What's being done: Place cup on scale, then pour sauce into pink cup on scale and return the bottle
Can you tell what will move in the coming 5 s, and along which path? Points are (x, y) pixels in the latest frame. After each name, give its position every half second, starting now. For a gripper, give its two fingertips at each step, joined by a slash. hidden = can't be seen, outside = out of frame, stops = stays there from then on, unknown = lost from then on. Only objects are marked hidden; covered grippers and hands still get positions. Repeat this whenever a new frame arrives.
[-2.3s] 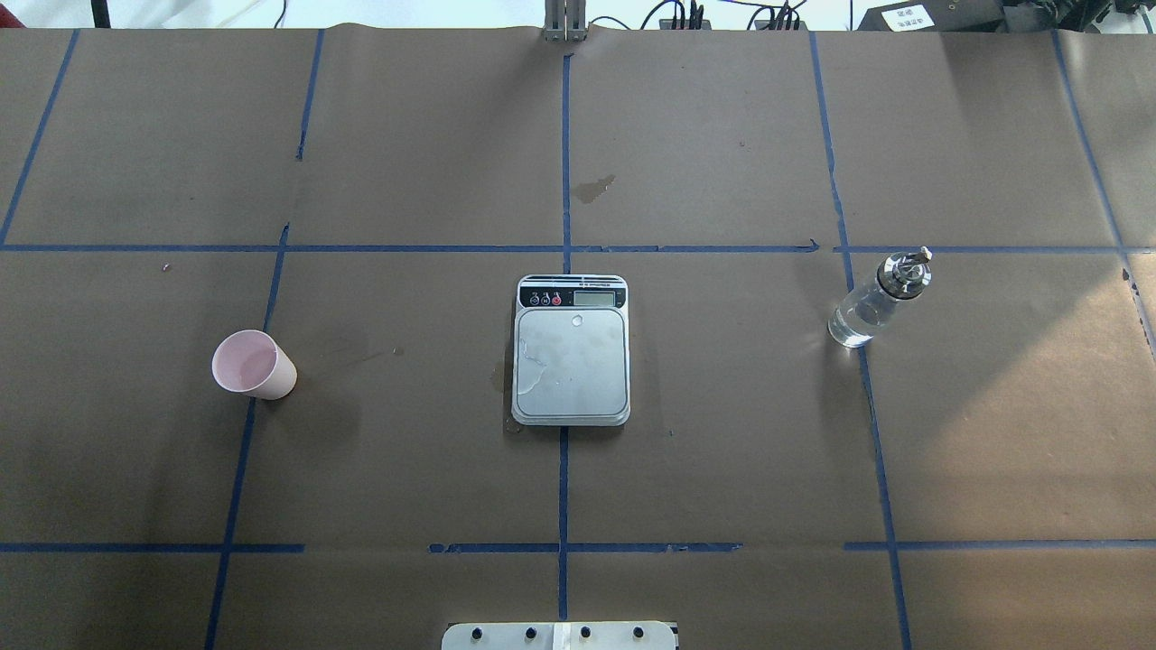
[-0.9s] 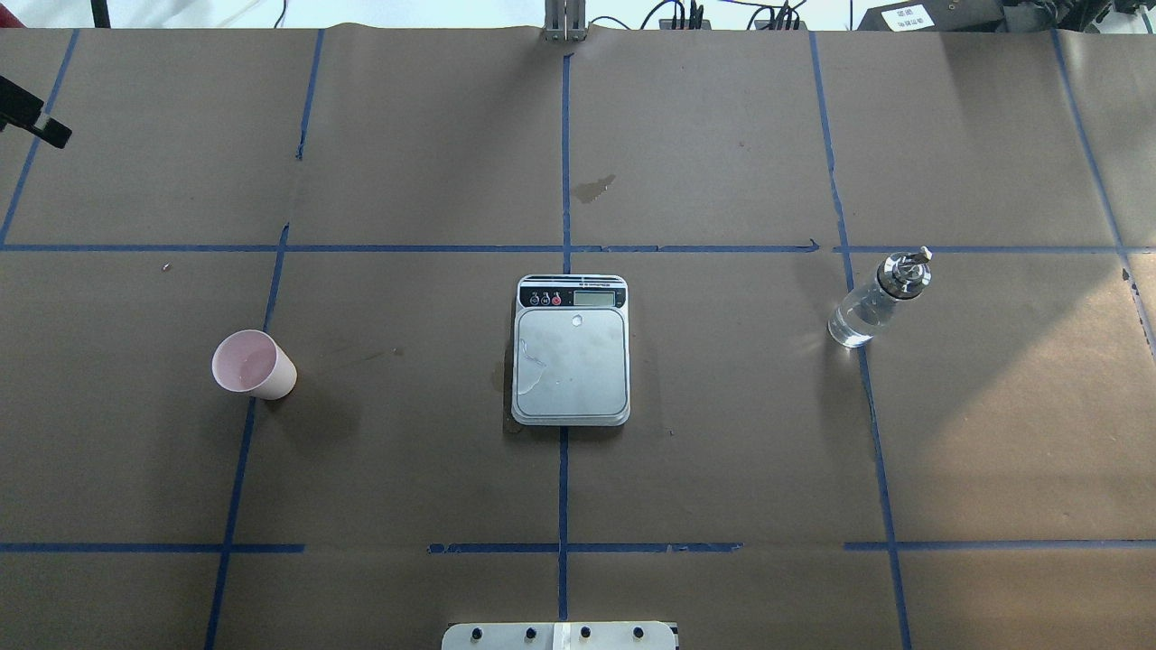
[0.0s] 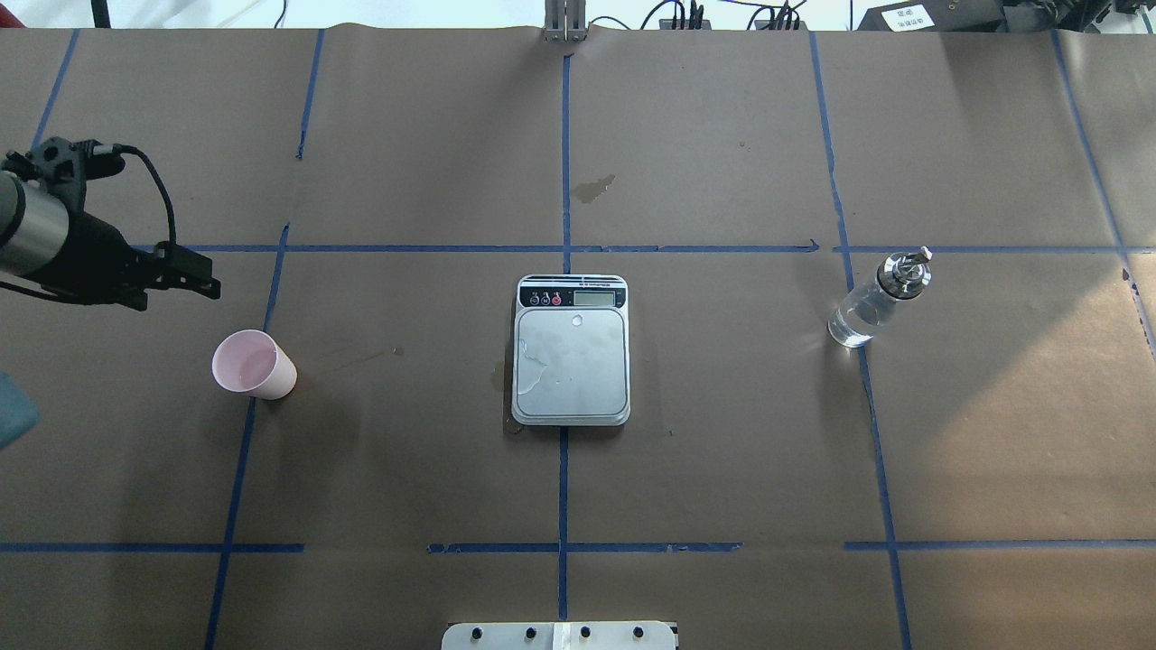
pink cup: (255, 365) (255, 365) (255, 365) (280, 330) (315, 281) (387, 272) (502, 310) (569, 342) (575, 353) stops
robot's left gripper: (148, 296)/(216, 286) (181, 356)/(247, 344) (194, 370)/(251, 361) (227, 363)/(231, 362) (237, 309)/(239, 308) (381, 270)/(383, 269) (512, 322)/(514, 321) (539, 353)/(541, 352) (543, 365)/(555, 359) (517, 351)/(583, 317) (447, 279)/(524, 245)

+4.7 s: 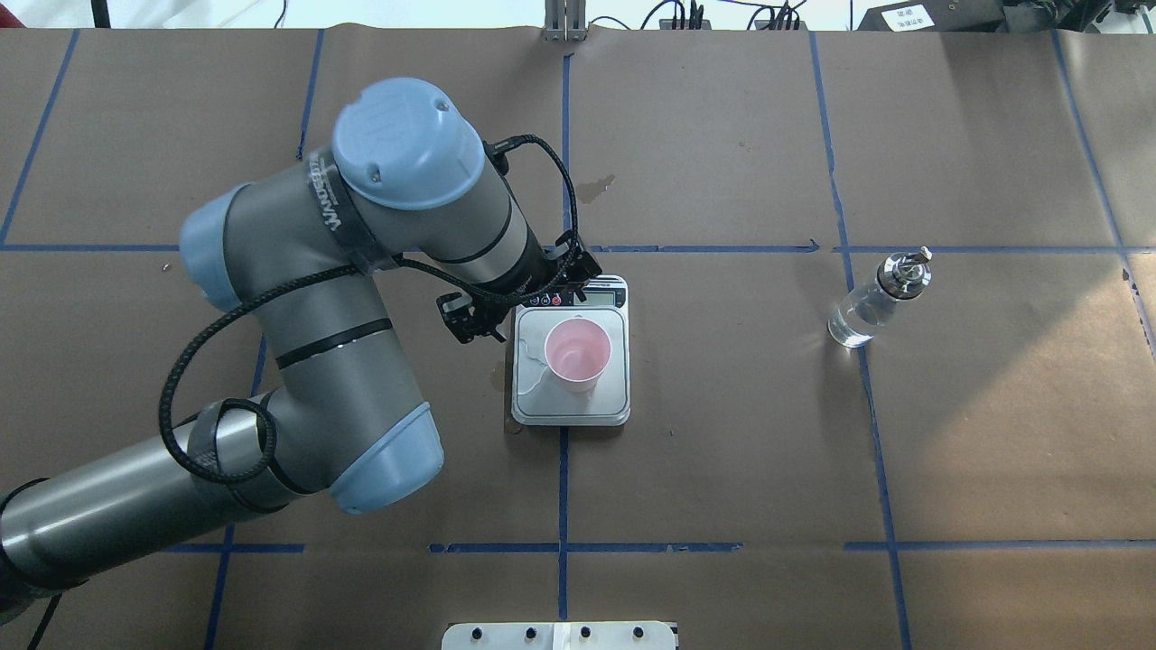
clear glass bottle with metal spout: (878, 302) (878, 302) (878, 302) (878, 302) (878, 302) (878, 302) (878, 302) (878, 302) (878, 302) (861, 273) (838, 236)
robot's left gripper: (500, 327)/(573, 291) (399, 246)/(477, 213) (243, 167)/(326, 149) (100, 142)/(186, 147) (83, 144)/(168, 152) (86, 146)/(171, 154) (89, 146)/(174, 153) (92, 145)/(177, 152) (97, 149)/(182, 155) stops
robot's right gripper: outside (1114, 223)/outside (958, 274)/(1043, 291) (898, 321)/(978, 334) (860, 316)/(936, 325) (852, 311)/(926, 317) (839, 312)/(911, 317) (838, 297)/(910, 298) (838, 288)/(907, 289) (841, 266)/(892, 264) (795, 237)/(847, 220)

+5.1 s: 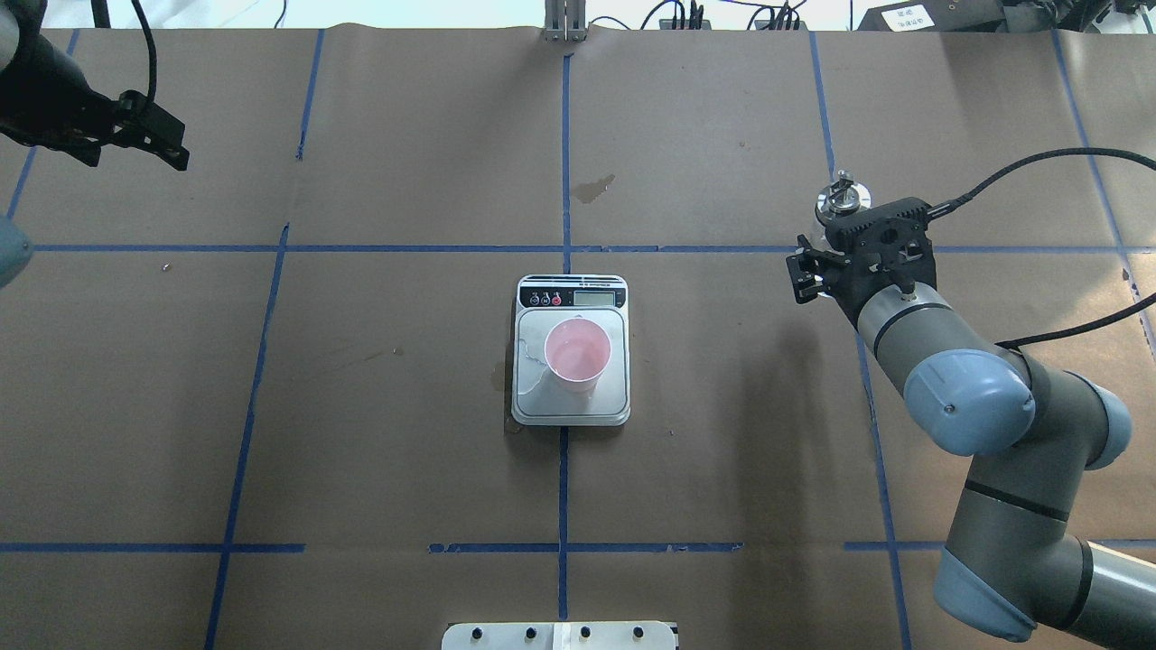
clear glass bottle with metal spout: (833, 227) (707, 222) (702, 245) (717, 255) (719, 255) (713, 247) (711, 247) (707, 272) (700, 277) (686, 283) (719, 284)
robot's left gripper: (94, 154)/(177, 160) (4, 121)/(87, 138) outside outside outside outside outside outside outside outside outside
robot's right gripper: (775, 233)/(826, 212) (682, 235)/(727, 198) (694, 253)/(723, 213) (710, 260)/(720, 225) (719, 252)/(710, 219) (718, 242)/(697, 211) (712, 246)/(699, 214) (699, 267)/(705, 235) (683, 277)/(704, 245) (664, 284)/(706, 252) (689, 283)/(742, 259)

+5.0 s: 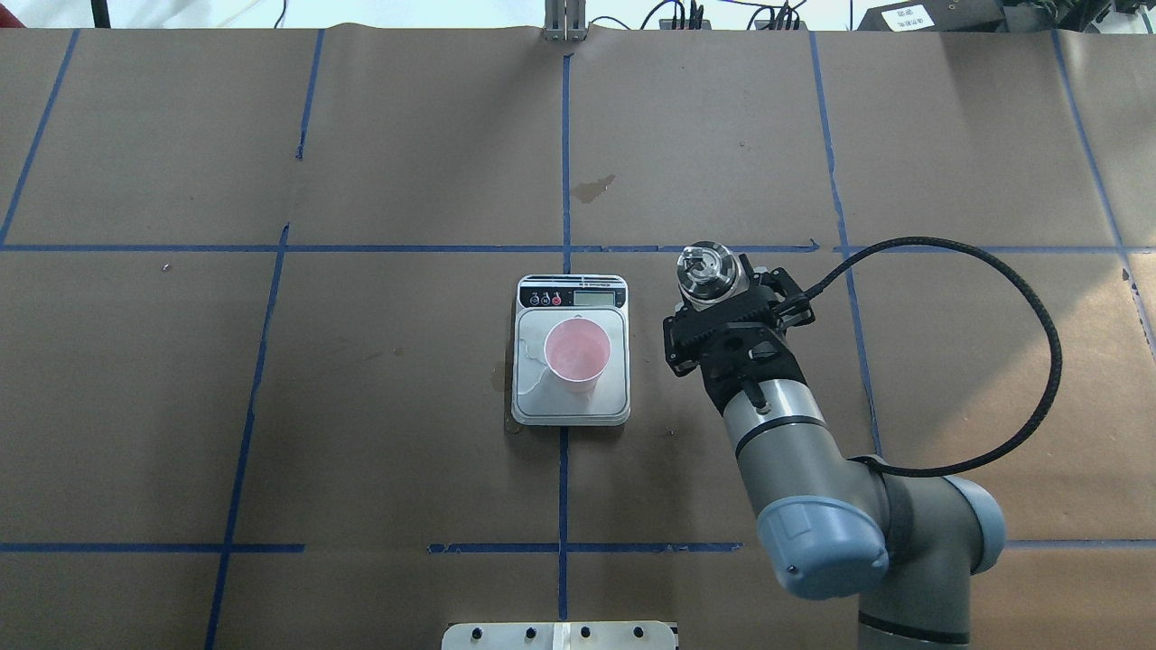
clear glass bottle with metal spout: (713, 285) (805, 264) (862, 264) (871, 264) (889, 273) (890, 275) (889, 280) (887, 285) stops
robot's right gripper: (686, 283)/(739, 259) (769, 266)/(822, 253) (822, 260)/(872, 260) (841, 257)/(890, 257) (855, 263)/(905, 265) (856, 267)/(905, 269) (855, 270)/(904, 272) (843, 283)/(911, 285) (855, 343)/(922, 344) (871, 374)/(949, 378) (943, 352)/(1036, 353)

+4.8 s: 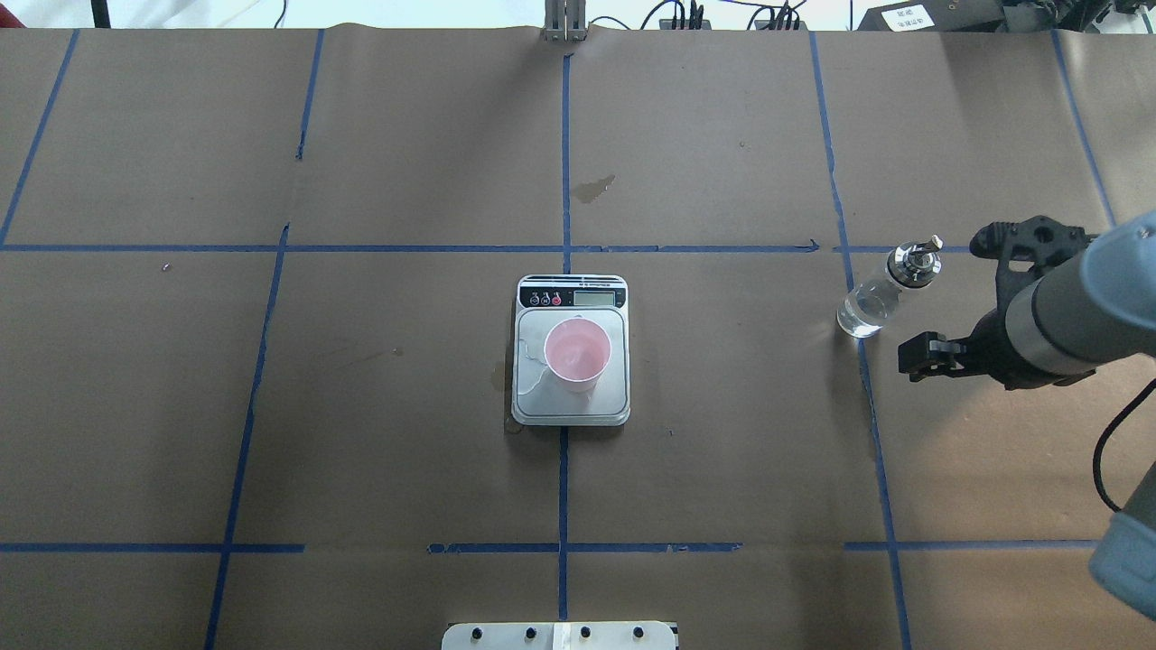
robot's right gripper: (913, 371)/(1000, 377) (1021, 299)/(1118, 294) outside outside outside outside outside outside stops

